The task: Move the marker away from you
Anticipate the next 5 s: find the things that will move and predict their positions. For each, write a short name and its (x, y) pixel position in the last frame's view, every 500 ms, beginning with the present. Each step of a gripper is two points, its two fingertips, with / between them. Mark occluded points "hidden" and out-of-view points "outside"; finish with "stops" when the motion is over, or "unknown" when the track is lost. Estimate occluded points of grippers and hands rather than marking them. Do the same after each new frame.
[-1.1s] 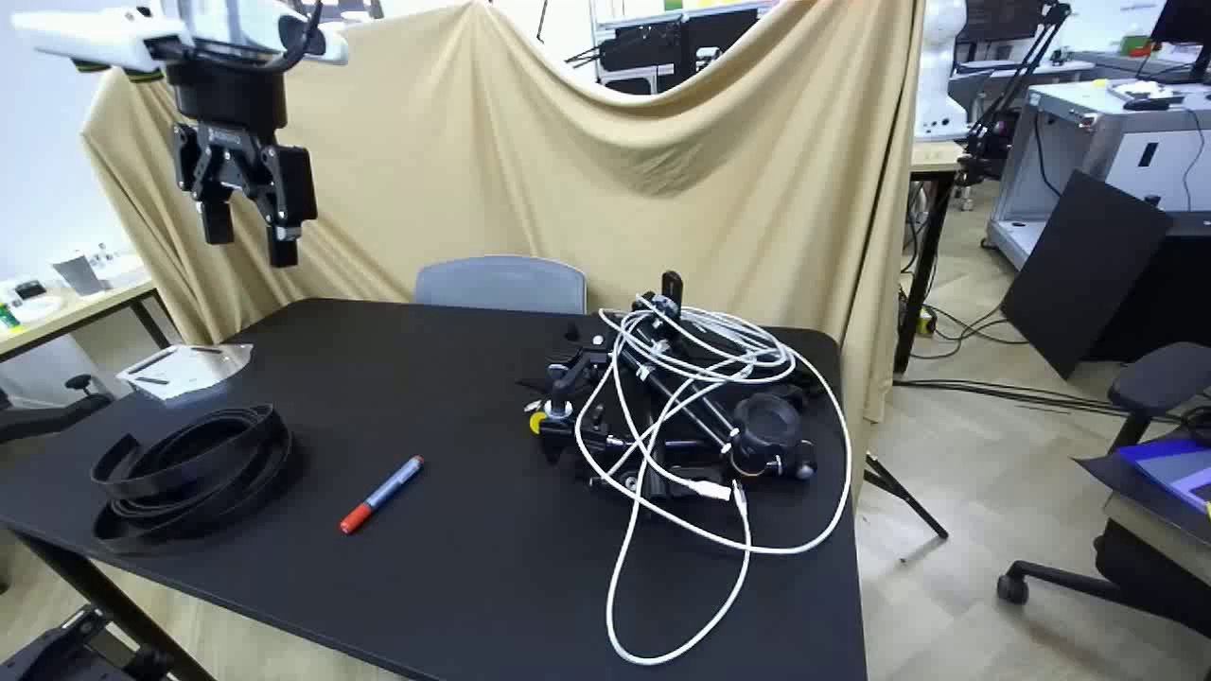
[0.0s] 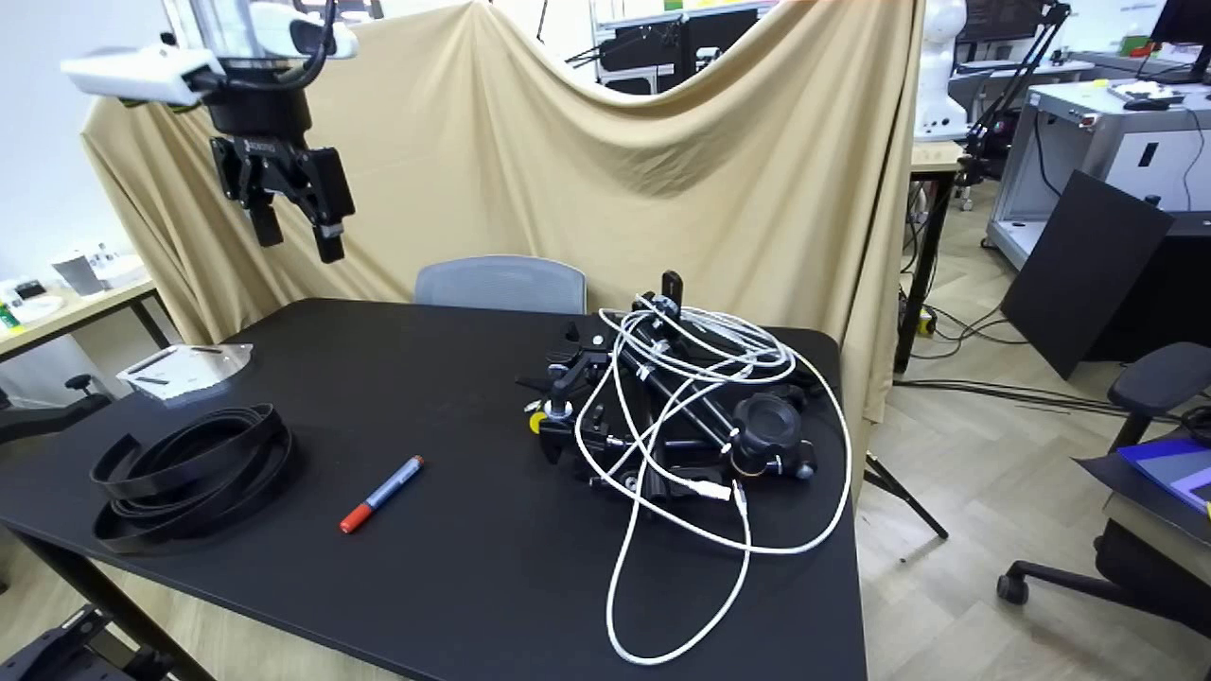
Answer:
marker with red cap: (382, 494) (382, 494) (382, 494) (382, 494) (382, 494) (382, 494) (382, 494) (383, 494) (384, 495) (389, 480) (411, 433)
black robot gripper: (269, 244)/(333, 259) (311, 304)/(366, 323) (320, 380)/(371, 405) (324, 414)/(372, 441) (328, 447)/(374, 477) (337, 470)/(381, 500) (357, 472)/(400, 497) (374, 475)/(408, 493) (390, 480)/(404, 489) (397, 468)/(408, 476) (414, 422)/(428, 429)

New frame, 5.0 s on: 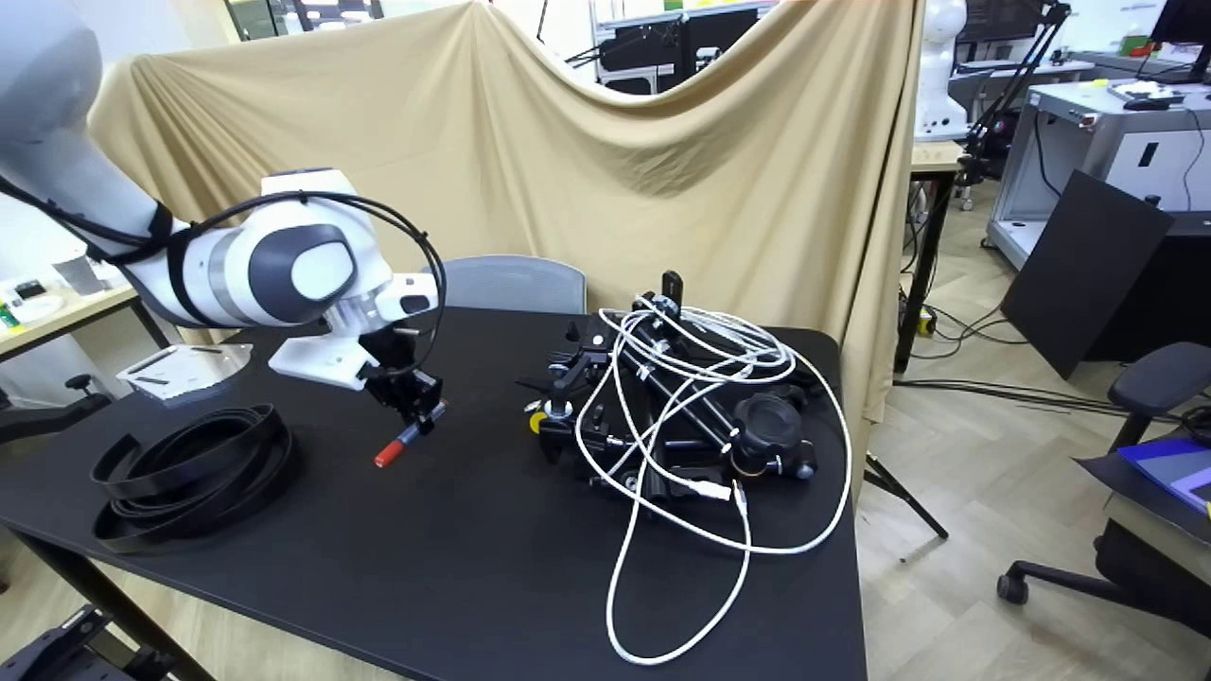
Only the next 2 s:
marker with red cap: (411, 433) (432, 410) (439, 422) stops
black robot gripper: (414, 422)/(428, 429) (434, 400)/(447, 408) (439, 413)/(452, 420) (438, 413)/(453, 419) (420, 397)/(464, 411)

